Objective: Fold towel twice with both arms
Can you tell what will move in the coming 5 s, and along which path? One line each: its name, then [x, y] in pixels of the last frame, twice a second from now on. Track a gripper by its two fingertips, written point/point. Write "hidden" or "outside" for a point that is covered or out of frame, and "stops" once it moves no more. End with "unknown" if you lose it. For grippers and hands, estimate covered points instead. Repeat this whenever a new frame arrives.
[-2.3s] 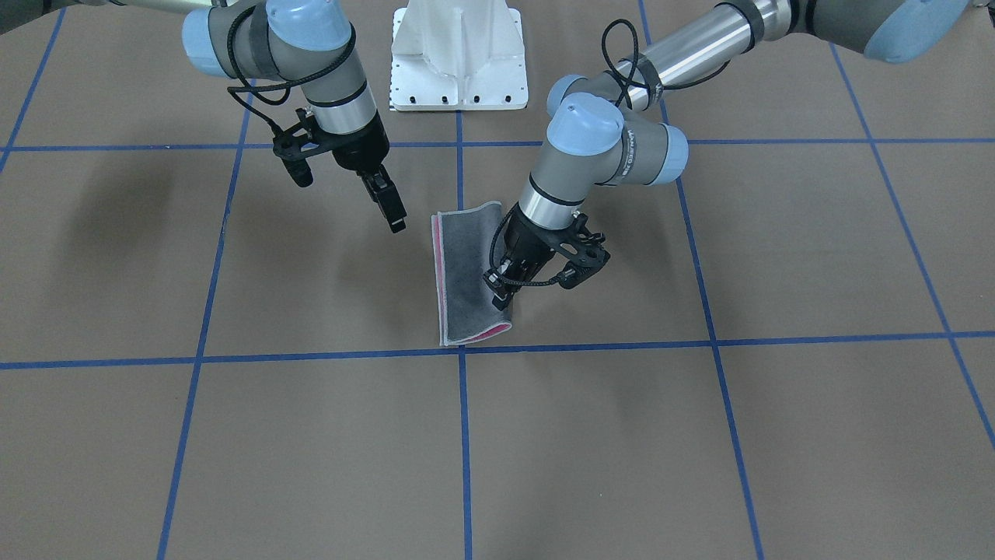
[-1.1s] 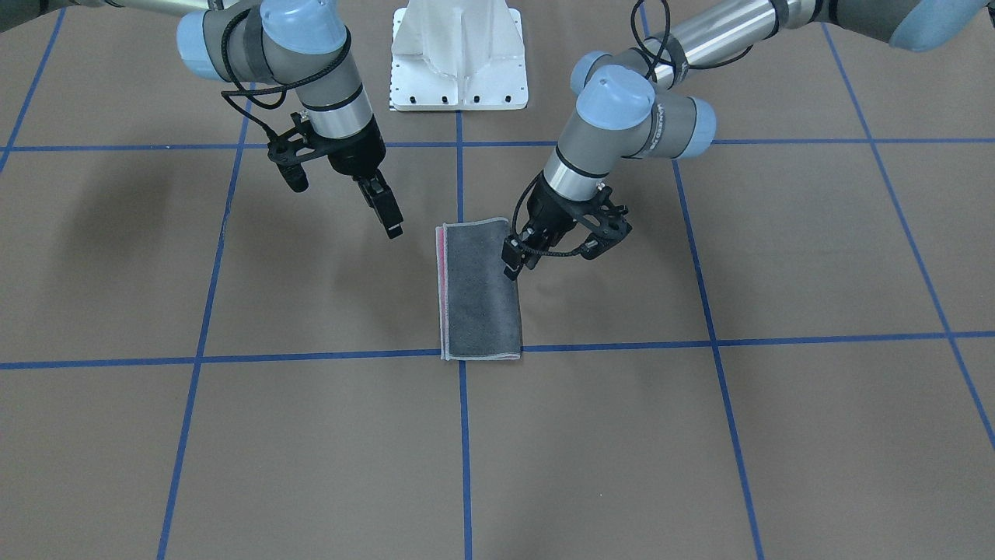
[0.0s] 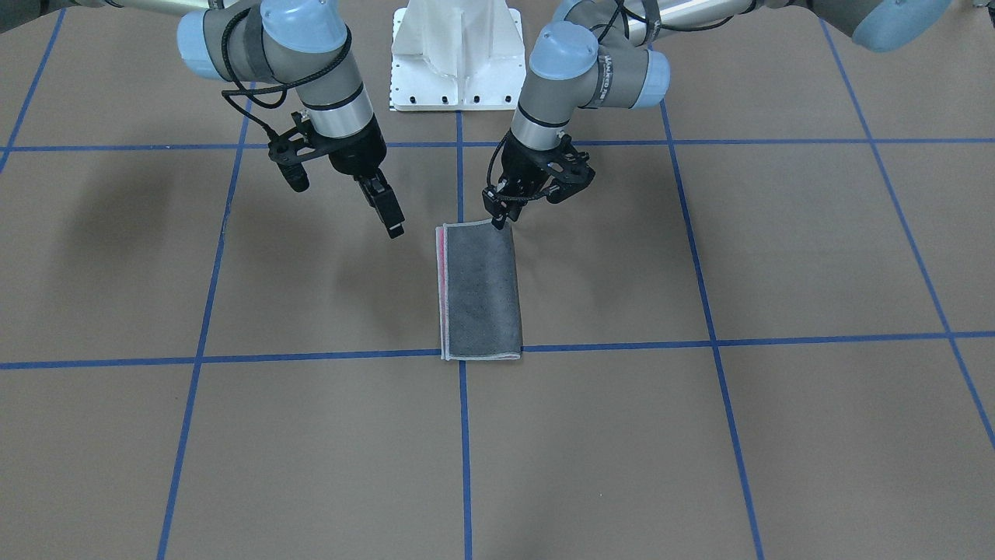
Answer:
grey and pink towel: [479, 291] [479, 291] [479, 291] [479, 291] [478, 275] [476, 254] [475, 232] [478, 225] [482, 223] stops
robot's left gripper: [509, 221]/[495, 228] [512, 222]/[495, 230] [509, 226]/[497, 232] [501, 227]/[500, 228] [488, 220]/[488, 221] [469, 189]/[469, 189] [486, 164]/[486, 164] [508, 162]/[507, 162] [519, 161]/[519, 161] stops
robot's right gripper: [397, 234]/[376, 201] [390, 240]/[368, 207] [387, 242]/[365, 209] [387, 243]/[364, 209] [386, 243]/[364, 209] [384, 242]/[362, 208] [381, 244]/[359, 209] [380, 245]/[358, 210] [368, 254]/[345, 218] [350, 262]/[327, 225] [347, 264]/[324, 226]

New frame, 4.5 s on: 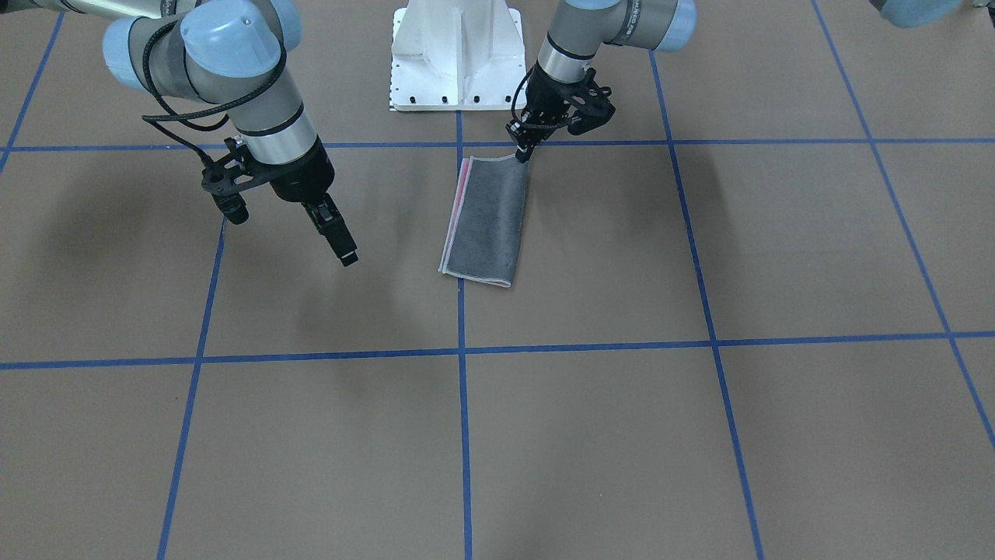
grey and pink towel: [487, 221] [486, 225] [486, 228] [485, 232] [482, 242] [477, 256] stops
robot's left gripper: [520, 162]/[519, 162] [520, 163]/[519, 163] [502, 162]/[502, 162] [489, 192]/[489, 193] [486, 217]/[485, 218] [470, 247]/[470, 247] [464, 269]/[464, 269] [472, 282]/[471, 282] [480, 290]/[479, 291] [500, 282]/[468, 302] [504, 279]/[467, 303]

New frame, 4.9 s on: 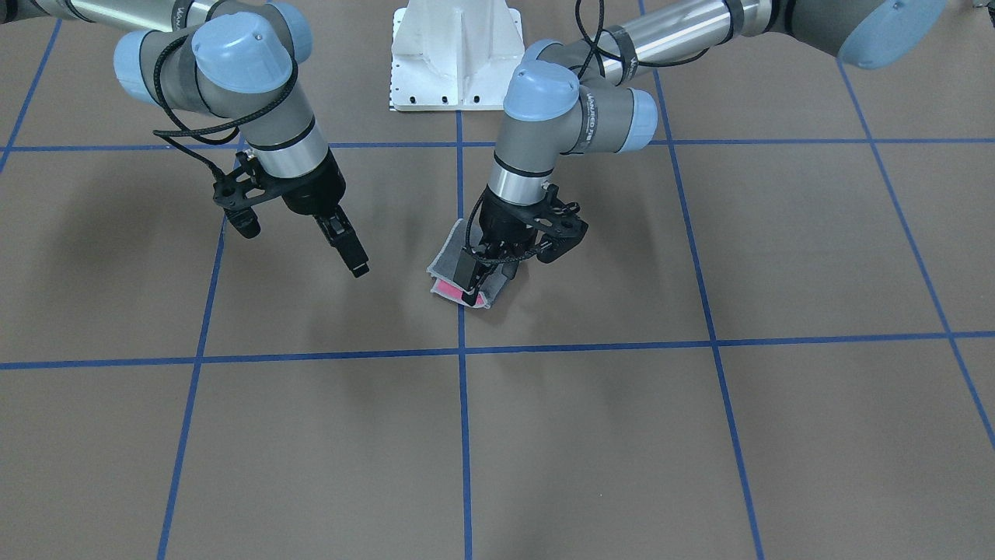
robot's left gripper: [505, 280]/[468, 303] [499, 272]/[463, 296] [506, 273]/[469, 297] [515, 267]/[479, 293] [552, 249]/[518, 274] [589, 239]/[555, 264] [612, 237]/[578, 260] stops
robot's right gripper: [361, 272]/[338, 234] [354, 278]/[331, 239] [349, 281]/[326, 241] [349, 281]/[327, 242] [381, 272]/[356, 235] [443, 280]/[413, 250] [462, 289]/[422, 270] [462, 302]/[423, 293] [457, 304]/[426, 299] stops

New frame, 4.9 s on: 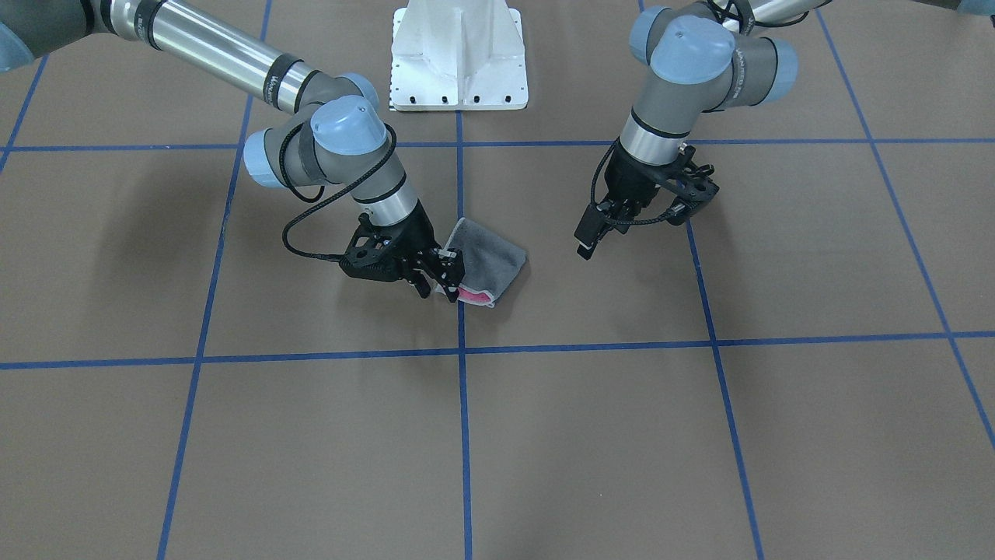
robot's right gripper: [455, 299]/[430, 295] [454, 298]/[433, 295] [454, 296]/[435, 293] [445, 294]/[444, 294] [446, 285]/[445, 285] [441, 271]/[441, 271] [443, 268]/[443, 268] [441, 271]/[440, 271] [454, 272]/[419, 267] [452, 266]/[418, 261] [453, 259]/[425, 255]

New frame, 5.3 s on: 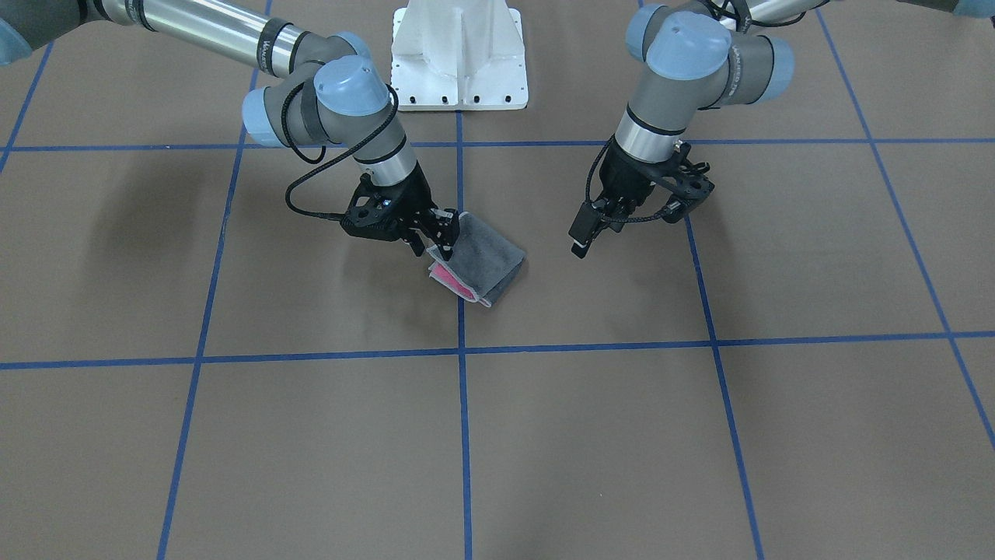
robot's left gripper: [612, 233]/[578, 255] [612, 232]/[577, 254] [611, 232]/[576, 254] [610, 232]/[576, 254] [607, 231]/[573, 254] [605, 231]/[570, 253] [605, 231]/[571, 254] [565, 240]/[532, 265] [524, 258]/[499, 275] [504, 275]/[504, 275] [501, 271]/[501, 271]
robot's right gripper: [450, 258]/[423, 254] [438, 255]/[433, 254] [438, 252]/[438, 252] [437, 257]/[437, 257] [438, 266]/[438, 266] [440, 273]/[440, 273] stops

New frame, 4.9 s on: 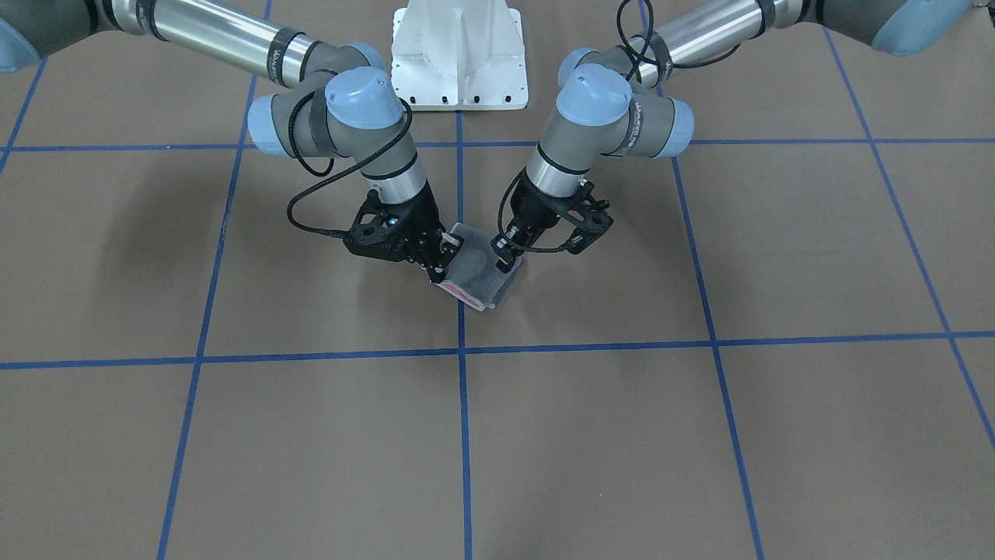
robot's left gripper: [501, 271]/[501, 271] [504, 272]/[504, 272] [518, 270]/[518, 271] [533, 265]/[532, 265] [519, 253]/[519, 253] [510, 261]/[510, 261] [519, 264]/[519, 264] [522, 264]/[522, 264] [521, 263]/[521, 263] [518, 259]/[518, 259] [519, 245]/[519, 245]
robot's right gripper: [440, 280]/[440, 280] [440, 280]/[440, 280] [440, 280]/[439, 280] [440, 280]/[439, 280] [440, 280]/[440, 280] [440, 279]/[440, 279] [439, 280]/[439, 280] [434, 279]/[434, 279] [429, 277]/[424, 276] [436, 282]/[401, 275] [400, 297]/[354, 283]

